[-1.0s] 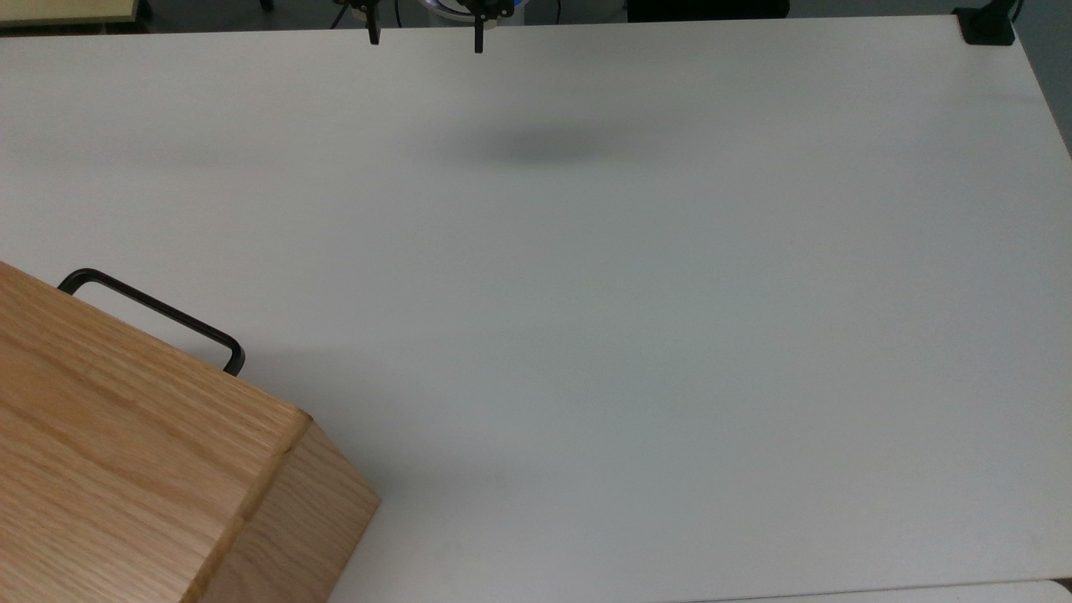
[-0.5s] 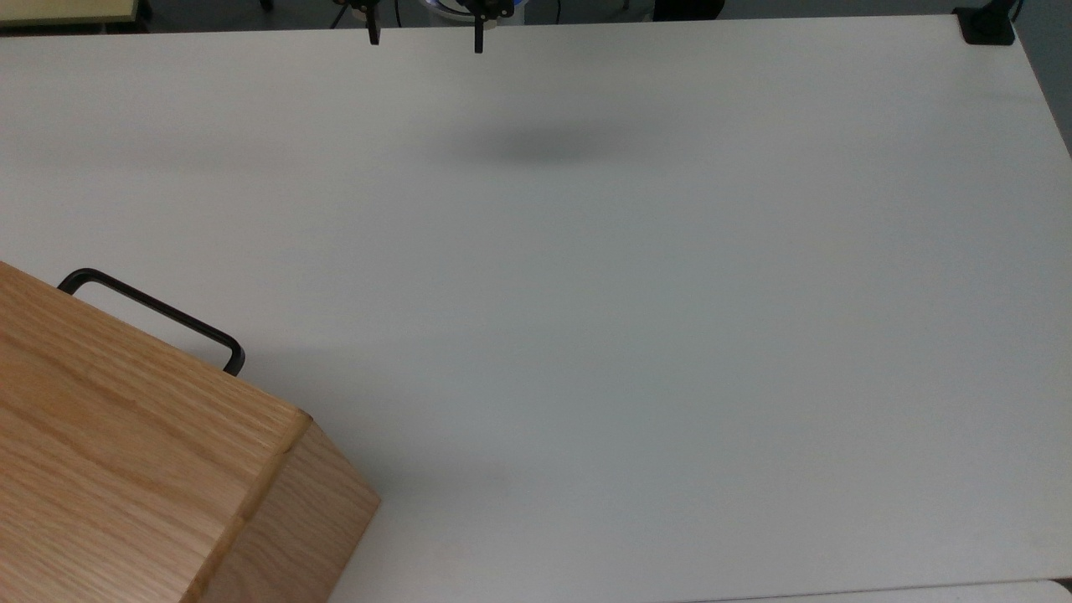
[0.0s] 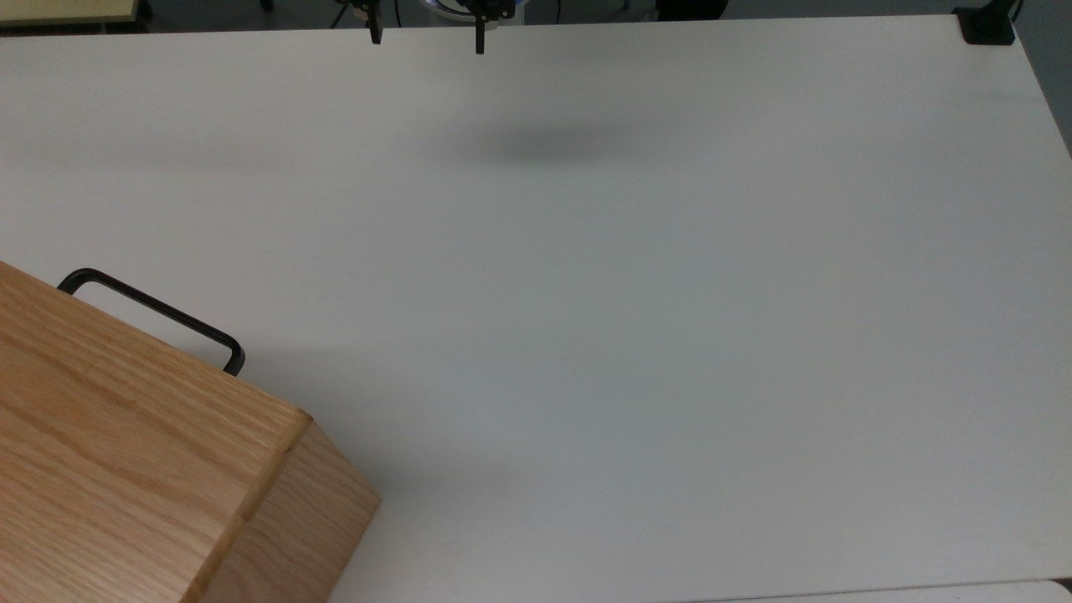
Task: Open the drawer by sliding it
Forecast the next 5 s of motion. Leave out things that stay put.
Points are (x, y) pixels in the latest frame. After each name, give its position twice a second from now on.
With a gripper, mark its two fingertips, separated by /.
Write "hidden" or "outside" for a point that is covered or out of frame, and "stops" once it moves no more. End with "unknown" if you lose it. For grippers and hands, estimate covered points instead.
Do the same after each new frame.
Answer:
wooden drawer with black handle: (111, 449) (111, 449) (111, 449) (111, 449) (111, 449) (111, 449) (111, 449) (116, 440) (141, 398) (184, 335) (207, 309)
gripper: (385, 39)/(478, 49) (362, 32)/(448, 60) (383, 67)/(396, 122) (274, 146)/(237, 197) (188, 235)/(153, 262) (181, 291)/(154, 313) (176, 310)/(151, 332) (167, 317)/(156, 327) (214, 260)/(205, 272) (274, 203)/(270, 216) (294, 181)/(291, 194)

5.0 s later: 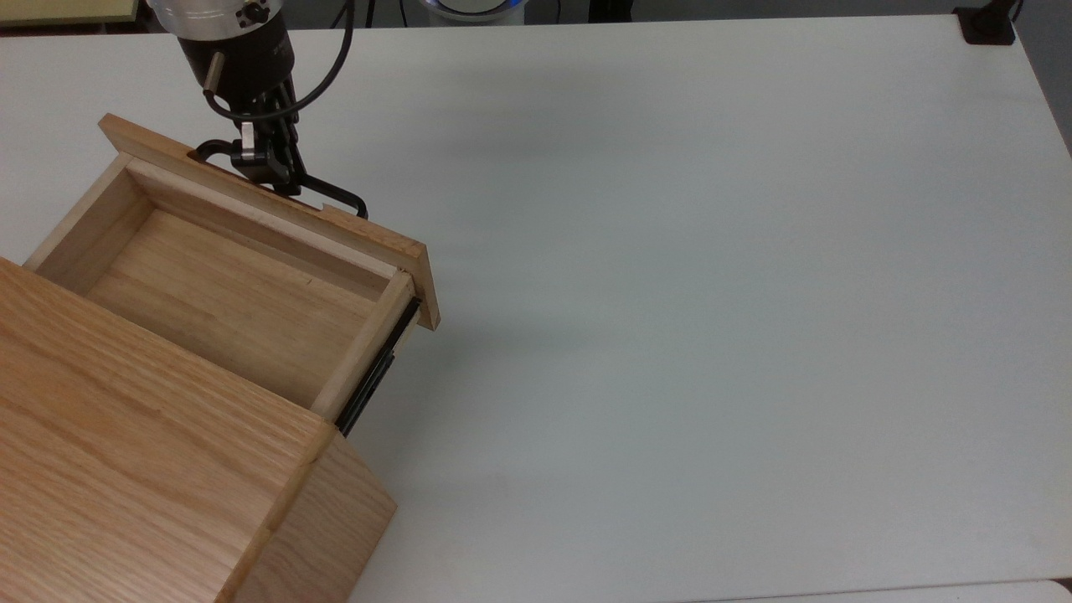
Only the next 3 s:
wooden drawer with black handle: (208, 308) (227, 289) (247, 268) (266, 260) stops
gripper: (295, 180)/(292, 193) (311, 162)/(309, 176) (334, 137)/(333, 150) (349, 132)/(350, 150) (379, 87)/(404, 153) (369, 32)/(422, 86) (377, 17)/(464, 44)

